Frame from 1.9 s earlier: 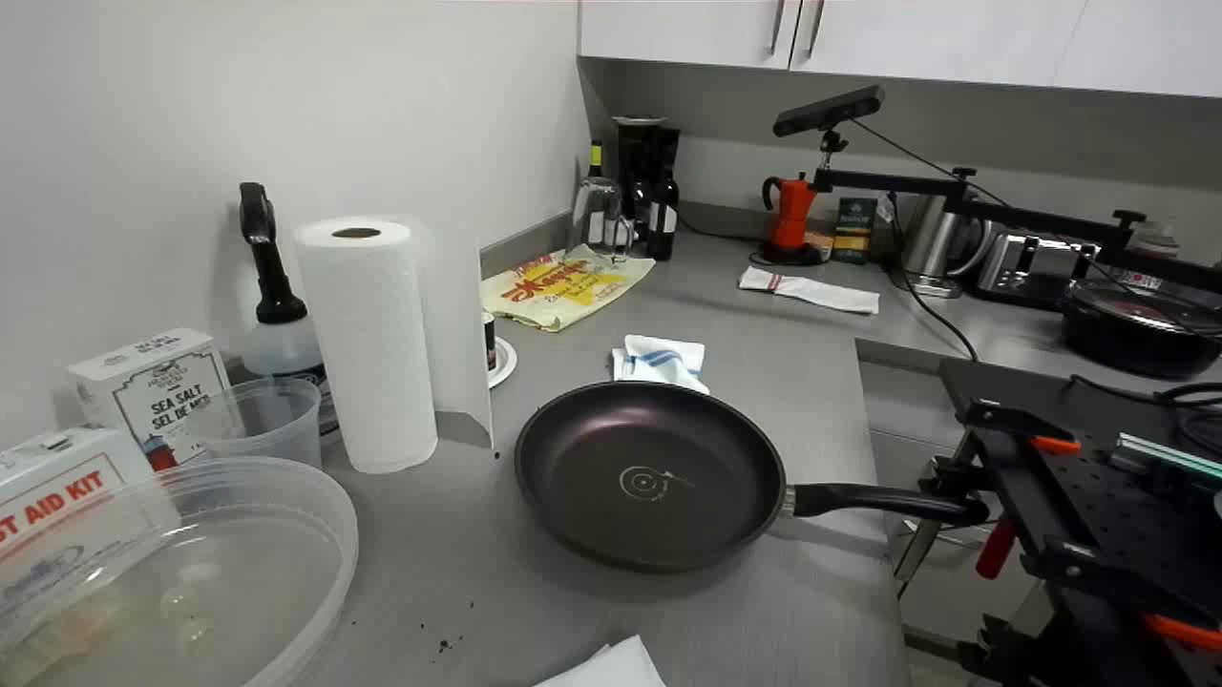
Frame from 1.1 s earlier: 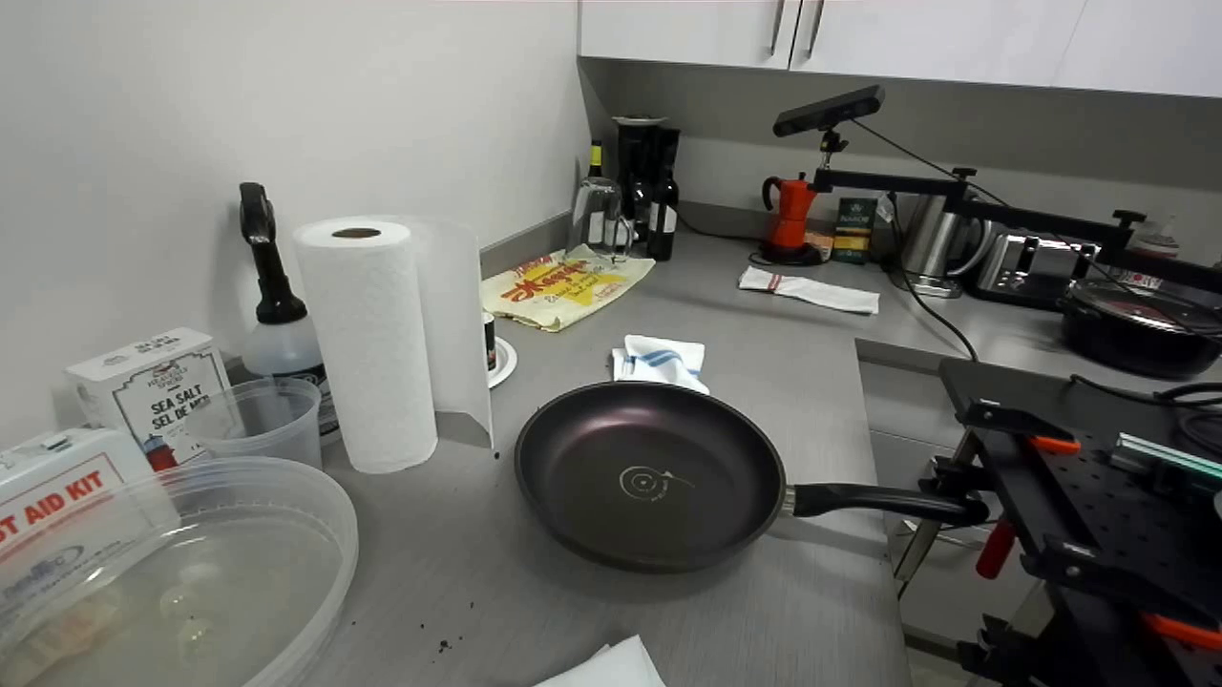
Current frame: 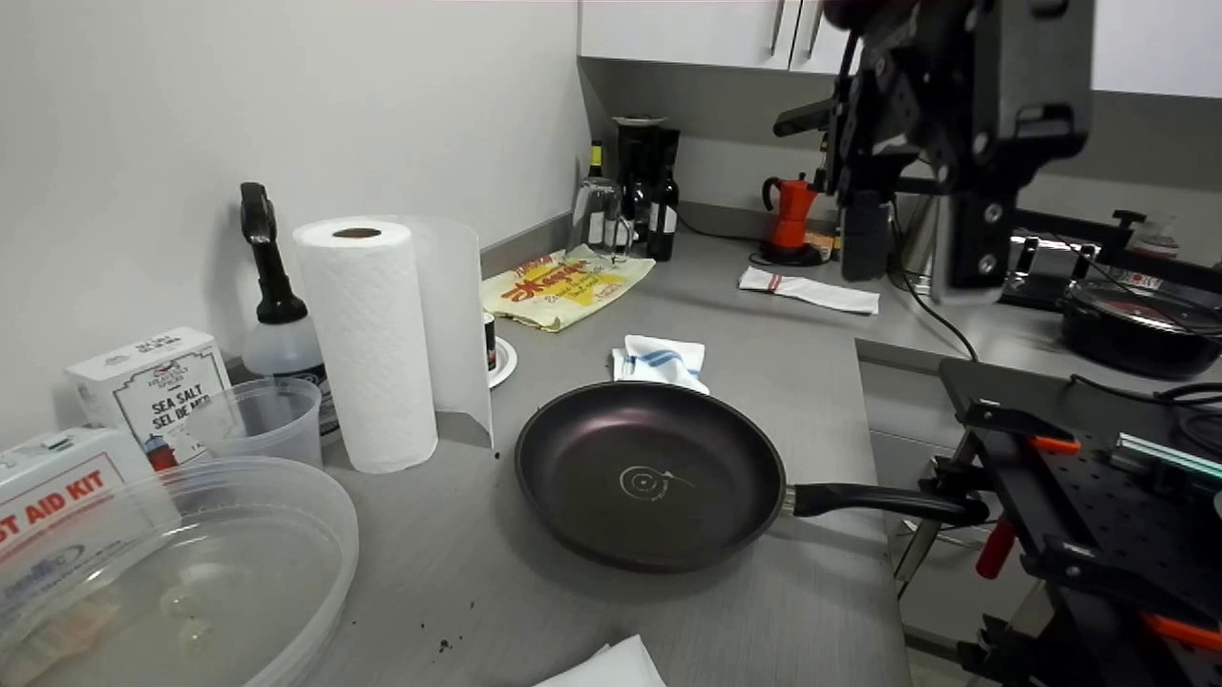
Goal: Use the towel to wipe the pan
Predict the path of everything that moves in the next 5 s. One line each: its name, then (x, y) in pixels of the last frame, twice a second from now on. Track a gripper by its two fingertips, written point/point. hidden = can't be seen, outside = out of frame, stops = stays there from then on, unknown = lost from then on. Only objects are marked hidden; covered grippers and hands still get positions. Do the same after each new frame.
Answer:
gripper: (859, 276)/(948, 299) (766, 418)/(817, 503) (669, 518)/(695, 643) (626, 575)/outside (625, 611)/outside (624, 609)/outside (640, 616)/outside (632, 675)/outside outside outside outside

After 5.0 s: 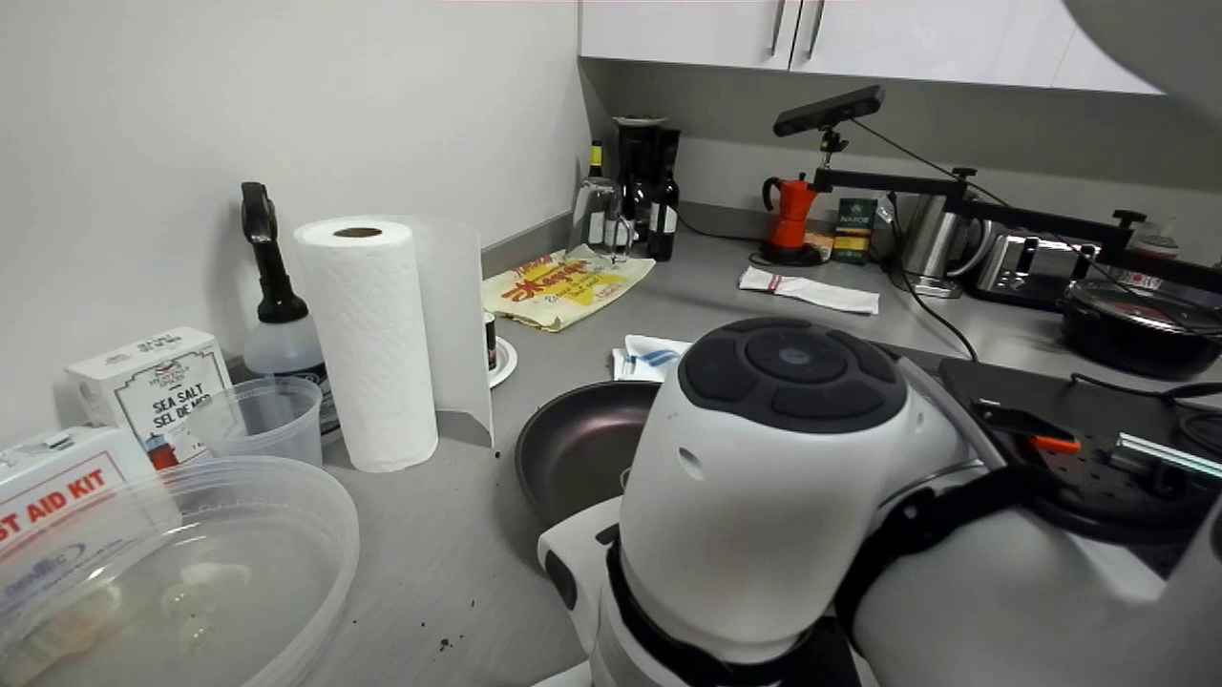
white folded towel: (607, 681) (607, 681) hidden hidden (539, 652) (578, 544) (631, 484) (672, 482) (659, 517) (647, 534) (633, 517)
gripper: outside outside outside outside (550, 652)/(544, 671) (583, 524)/(577, 536) (638, 478)/(634, 484) (685, 481)/(681, 484) (673, 523)/(669, 526) (648, 539)/(642, 543) (633, 517)/(627, 520)

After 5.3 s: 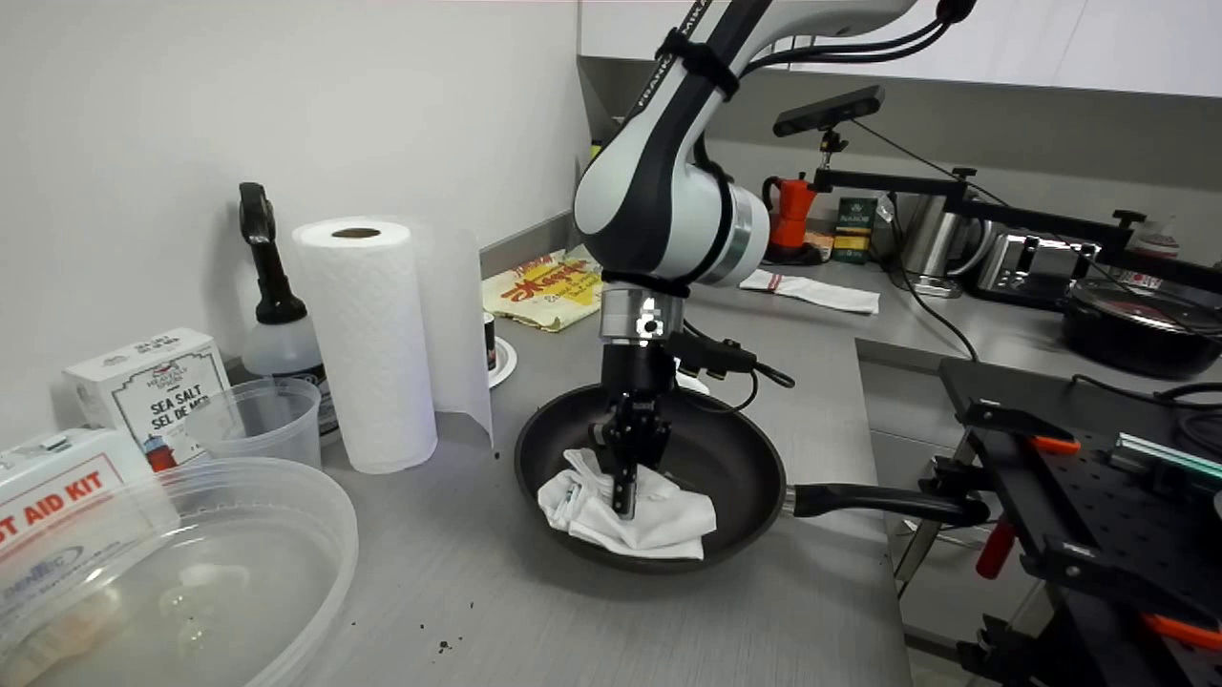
white folded towel: (626, 508) (633, 522) (640, 508) (646, 493) (651, 473) (648, 431) (646, 389) (611, 345) (559, 377) (568, 484) (587, 602)
gripper: (634, 515)/(627, 518) (637, 541)/(630, 543) (643, 544)/(635, 547) (649, 527)/(642, 533) (662, 474)/(656, 481) (679, 425)/(674, 431) (656, 386)/(652, 393) (617, 341)/(613, 348) (573, 365)/(566, 372) (544, 499)/(535, 509) (583, 601)/(576, 617)

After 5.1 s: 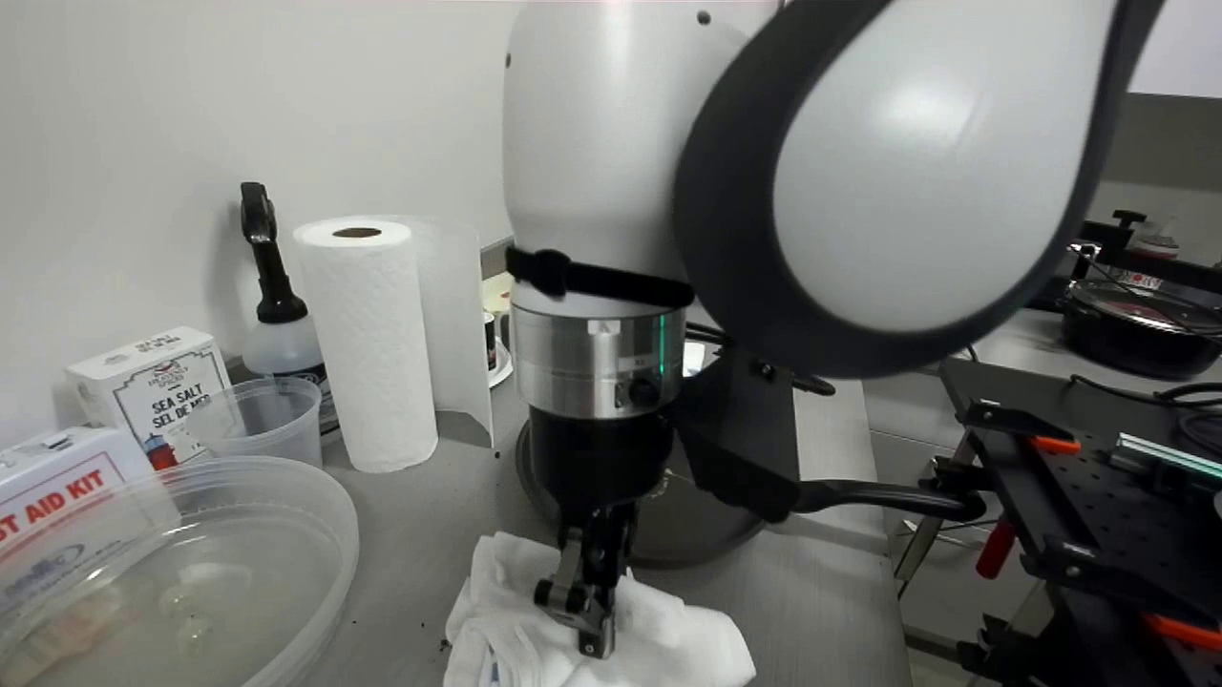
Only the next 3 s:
white folded towel: (592, 634) (593, 650) (595, 667) (596, 683) stops
gripper: (597, 627)/(591, 643) outside outside (608, 653)/outside (655, 536)/(626, 633) (730, 431)/(718, 495) (753, 341)/(744, 386)

